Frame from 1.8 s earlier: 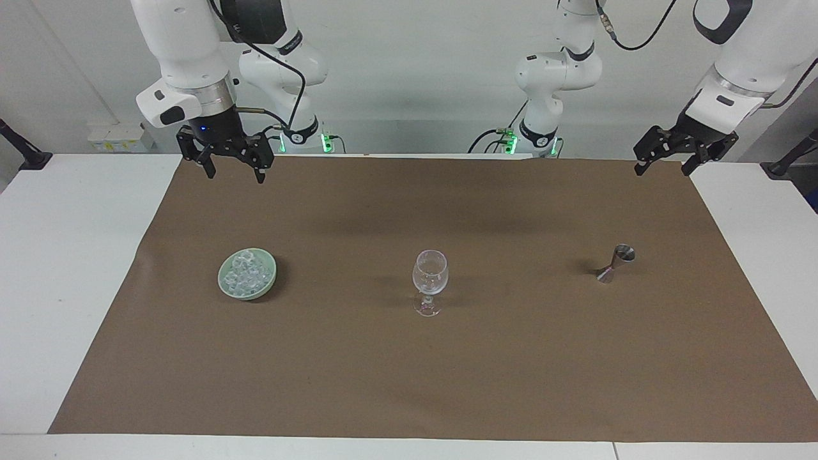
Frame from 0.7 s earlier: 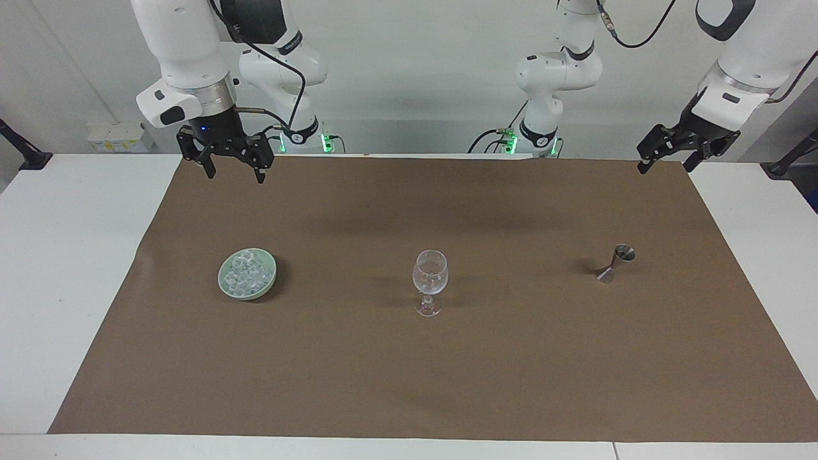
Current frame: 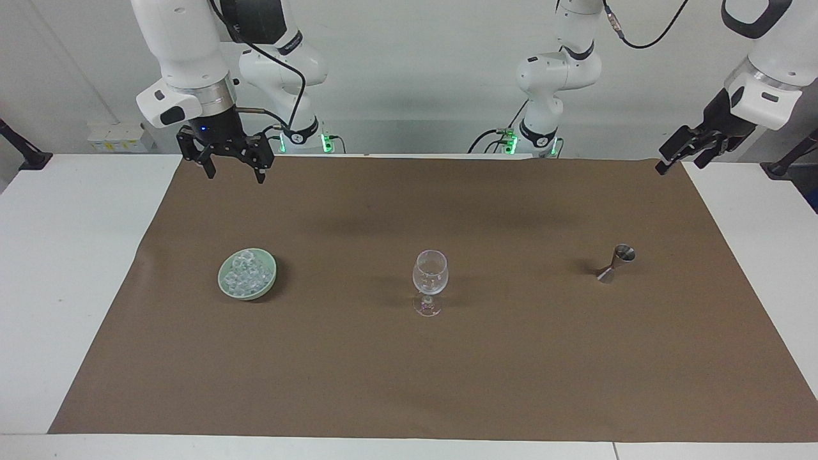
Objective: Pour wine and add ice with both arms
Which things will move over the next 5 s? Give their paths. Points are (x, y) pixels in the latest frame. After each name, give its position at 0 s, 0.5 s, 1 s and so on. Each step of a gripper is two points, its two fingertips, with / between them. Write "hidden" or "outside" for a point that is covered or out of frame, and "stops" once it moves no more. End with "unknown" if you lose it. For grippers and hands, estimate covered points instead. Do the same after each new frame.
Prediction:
robot's left gripper: (663, 171)/(698, 165) (680, 183)/(704, 175) (673, 204)/(689, 193) (661, 210)/(665, 193) (664, 212)/(656, 188) (666, 230)/(652, 204) (658, 246)/(644, 217) (653, 260)/(639, 231) (647, 270)/(632, 240) (638, 276)/(624, 246) (631, 281)/(617, 250)

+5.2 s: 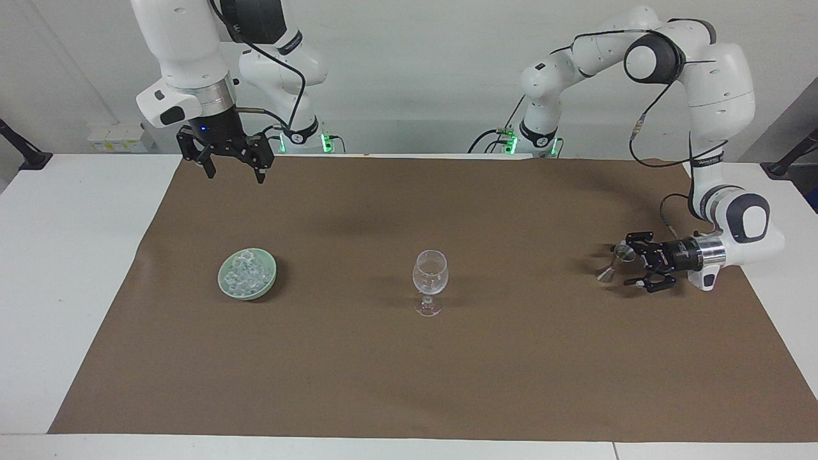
steel jigger: (615, 263) (615, 263) (615, 263) (615, 263) (615, 263) (615, 263) (615, 265) (615, 266) (610, 267) (598, 271) (569, 283)
robot's left gripper: (625, 283)/(613, 252) (623, 282)/(611, 254) (620, 282)/(609, 255) (616, 281)/(607, 258) (614, 278)/(607, 260) (612, 274)/(609, 264) (613, 273)/(610, 266) (613, 274)/(609, 267) (609, 275)/(606, 268) (599, 279)/(596, 271) (568, 293)/(565, 284)

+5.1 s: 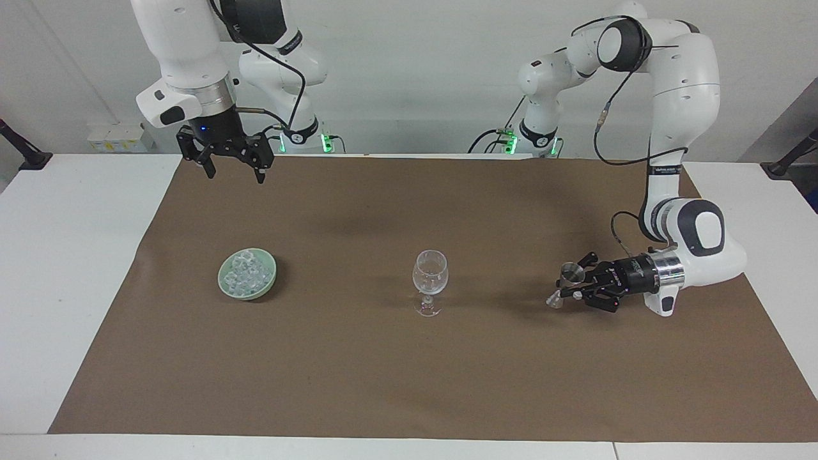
steel jigger: (564, 285) (533, 285) (507, 280) (490, 277) (478, 276) (467, 276) (466, 277) (465, 277) (463, 274) stops
robot's left gripper: (562, 294)/(559, 286) (531, 295)/(528, 287) (505, 288)/(502, 279) (492, 286)/(488, 278) (477, 285)/(474, 278) (465, 286)/(461, 279) (470, 290)/(466, 284) (464, 284)/(461, 279) (467, 283)/(463, 278) (461, 281)/(459, 277) (462, 278)/(459, 274)

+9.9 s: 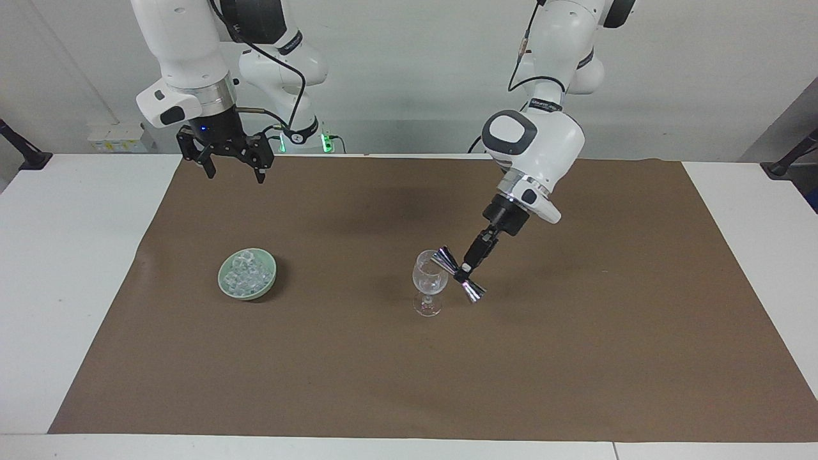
steel jigger: (459, 275) (457, 275) (453, 276) (450, 276) (450, 276) (450, 276) (450, 277) (460, 278) (496, 273) (547, 257) (581, 247)
robot's left gripper: (459, 281)/(460, 280) (457, 281)/(458, 281) (455, 283)/(457, 283) (449, 281)/(453, 282) (449, 281)/(453, 283) (449, 281)/(453, 283) (449, 282)/(453, 283) (454, 283)/(457, 284) (499, 279)/(499, 277) (551, 262)/(548, 258) (580, 256)/(577, 250)

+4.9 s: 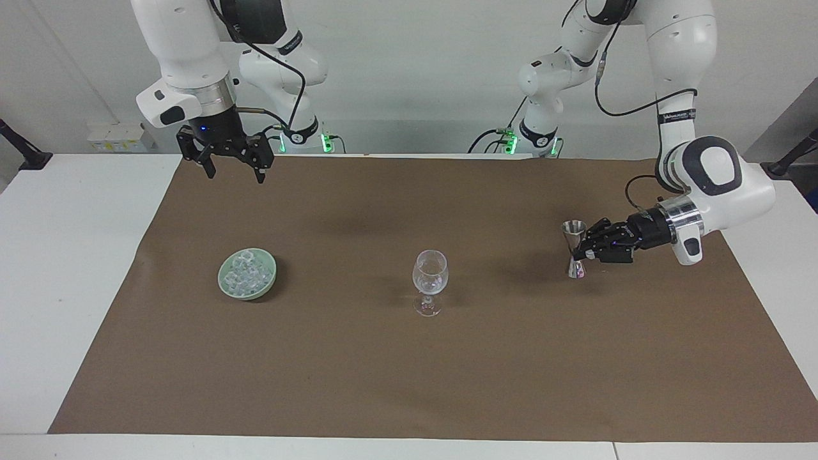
steel jigger: (575, 249) (599, 240) (617, 243) (616, 247) (614, 252) (612, 254) stops
robot's left gripper: (574, 257)/(571, 252) (599, 248)/(595, 242) (616, 251)/(612, 245) (616, 257)/(612, 250) (611, 259)/(608, 252) (611, 263)/(608, 256) stops

